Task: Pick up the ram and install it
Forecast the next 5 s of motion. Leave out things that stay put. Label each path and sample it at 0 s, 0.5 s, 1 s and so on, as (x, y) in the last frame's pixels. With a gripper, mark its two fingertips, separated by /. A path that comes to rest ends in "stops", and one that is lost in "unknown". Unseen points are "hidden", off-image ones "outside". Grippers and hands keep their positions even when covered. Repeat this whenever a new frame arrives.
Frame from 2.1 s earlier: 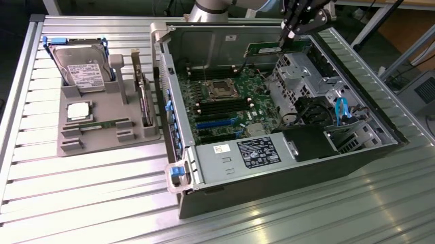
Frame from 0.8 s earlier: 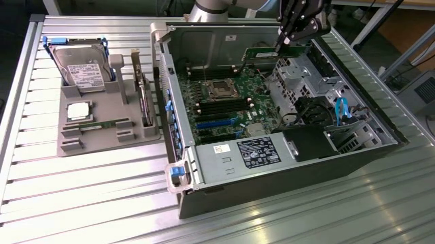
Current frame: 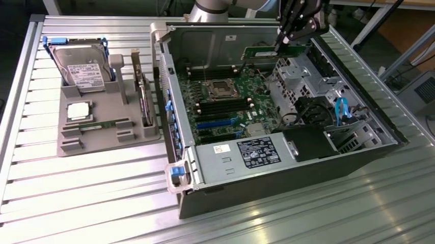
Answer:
green RAM stick: (274, 52) (270, 55) (267, 58) (263, 61) (256, 67) (250, 73) (247, 77) (246, 80) (244, 83) (243, 86) (241, 89)
black robot gripper: (277, 52)/(276, 49) (274, 54)/(272, 52) (270, 57)/(269, 55) (266, 60)/(265, 58) (260, 67)/(259, 64) (254, 73)/(253, 70) (251, 76)/(249, 73) (249, 79)/(248, 76) (247, 82)/(246, 79) (246, 85)/(245, 82) (244, 88)/(244, 86)

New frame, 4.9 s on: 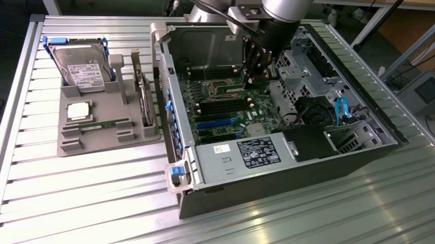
green RAM stick: (241, 88) (240, 92) (238, 95) (236, 97) (235, 99) (233, 101) (231, 103) (229, 104) stops
black robot gripper: (245, 87)/(244, 85) (243, 91)/(243, 89) (241, 94)/(241, 91) (239, 96)/(239, 94) (237, 98)/(237, 95) (235, 100)/(235, 97) (234, 102)/(233, 99) (232, 104)/(231, 101) stops

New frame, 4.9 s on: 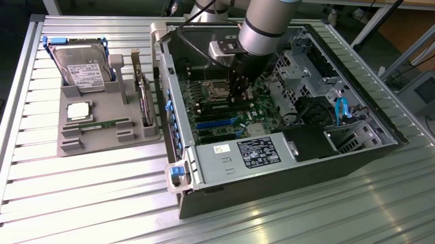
black robot gripper: (230, 104)/(229, 102) (229, 105)/(229, 102) (229, 105)/(228, 102) (229, 106)/(228, 103) (229, 106)/(228, 103) (231, 104)/(230, 99) (238, 94)/(237, 88) (248, 89)/(246, 84) (257, 88)/(255, 83) (265, 86)/(263, 81) (269, 84)/(267, 80)

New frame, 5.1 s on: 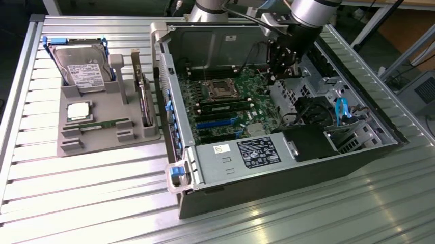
black robot gripper: (270, 84)/(268, 79) (260, 87)/(258, 83) (254, 91)/(253, 88) (251, 94)/(250, 92) (248, 96)/(247, 94) (245, 98)/(245, 96) (242, 100)/(242, 98) (235, 101)/(235, 99) (225, 103)/(225, 101) (219, 104)/(219, 101) (219, 103)/(218, 101)

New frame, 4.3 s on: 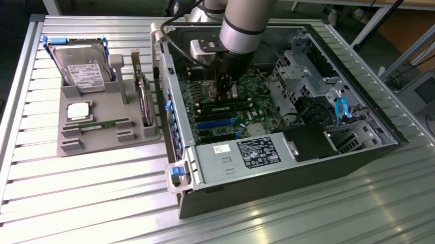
black robot gripper: (220, 104)/(219, 102) (219, 103)/(218, 101) (219, 103)/(218, 101) (218, 102)/(217, 100) (218, 102)/(217, 100) (223, 101)/(222, 99) (231, 99)/(230, 97) (240, 97)/(239, 95) (249, 95)/(248, 93) (256, 92)/(255, 90) (261, 87)/(260, 85)

